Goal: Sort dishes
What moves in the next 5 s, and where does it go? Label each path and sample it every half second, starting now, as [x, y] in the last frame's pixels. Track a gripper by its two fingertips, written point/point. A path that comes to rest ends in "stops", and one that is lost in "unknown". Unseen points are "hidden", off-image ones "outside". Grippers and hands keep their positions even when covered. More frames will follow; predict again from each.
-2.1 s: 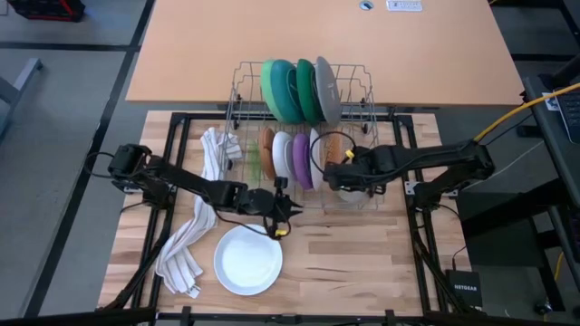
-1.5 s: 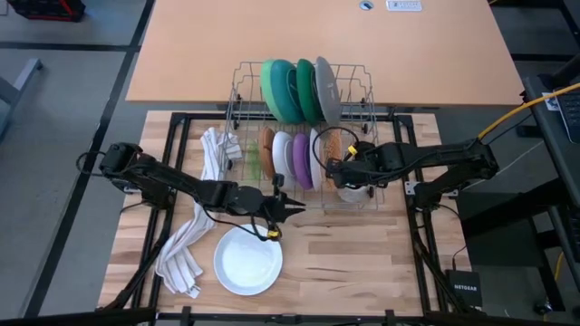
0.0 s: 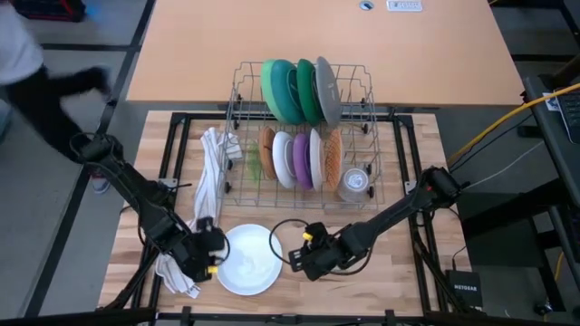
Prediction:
white plate: [248, 259] [248, 259] [248, 259] [248, 259] [253, 256] [257, 256] [258, 264] [261, 272] [261, 250] [248, 194] [236, 142]
robot's left gripper: [221, 248]/[221, 256] [230, 282]/[224, 293] [230, 278]/[224, 288] [232, 274]/[226, 282] [231, 276]/[229, 279] [238, 280]/[238, 281] [244, 292]/[244, 293] [248, 295]/[248, 295] [255, 284]/[255, 284] [237, 233]/[237, 233] [224, 159]/[224, 159]
robot's right gripper: [301, 255]/[305, 254] [302, 260]/[306, 259] [295, 261]/[299, 260] [295, 261]/[299, 260] [295, 260]/[299, 259] [295, 260]/[299, 259] [296, 251]/[300, 249] [308, 241]/[310, 238] [323, 217]/[326, 215] [337, 191]/[339, 188] [344, 177]/[347, 174]

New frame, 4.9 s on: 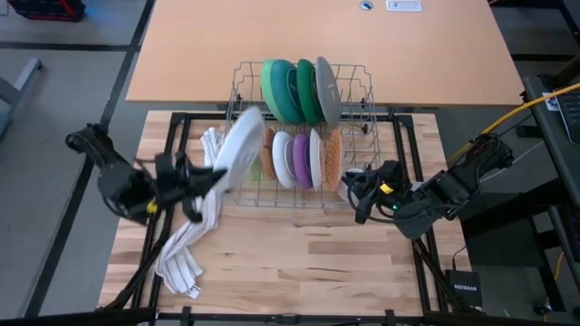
white plate: [238, 150] [226, 110] [230, 98] [239, 91] [247, 86] [247, 88] [247, 95] [252, 95] stops
robot's left gripper: [225, 174]/[225, 174] [213, 113]/[213, 113] [222, 104]/[222, 104] [226, 90]/[226, 90] [240, 82]/[240, 82] [240, 81]/[240, 81] [241, 89]/[241, 89] [236, 87]/[238, 85] [222, 77]/[226, 76] [198, 91]/[201, 94] [218, 143]/[218, 148]
robot's right gripper: [344, 177]/[347, 174] [345, 175]/[348, 172] [346, 175]/[349, 171] [345, 175]/[348, 172] [346, 174]/[349, 170] [346, 174]/[349, 170] [346, 174]/[349, 170] [346, 174]/[349, 171] [347, 172]/[350, 169] [382, 146]/[384, 144] [366, 175]/[368, 174]

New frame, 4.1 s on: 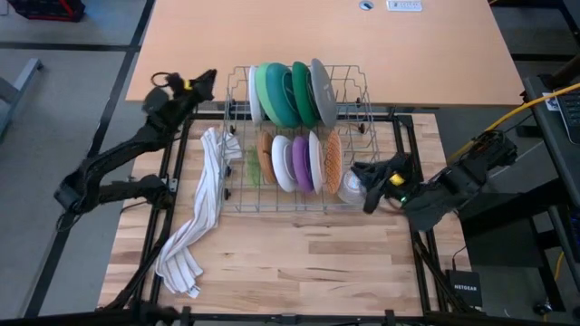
robot's left gripper: [216, 72]/[220, 72] [200, 104]/[204, 107] [220, 149]/[220, 155] [223, 164]/[223, 170] stops
robot's right gripper: [351, 168]/[354, 165] [380, 150]/[382, 149] [367, 175]/[369, 175] [378, 163]/[379, 163] [371, 175]/[372, 174] [370, 216]/[368, 214] [387, 202]/[384, 200] [383, 224]/[379, 222] [371, 212]/[368, 209] [365, 210]/[362, 208] [364, 208]/[361, 205]

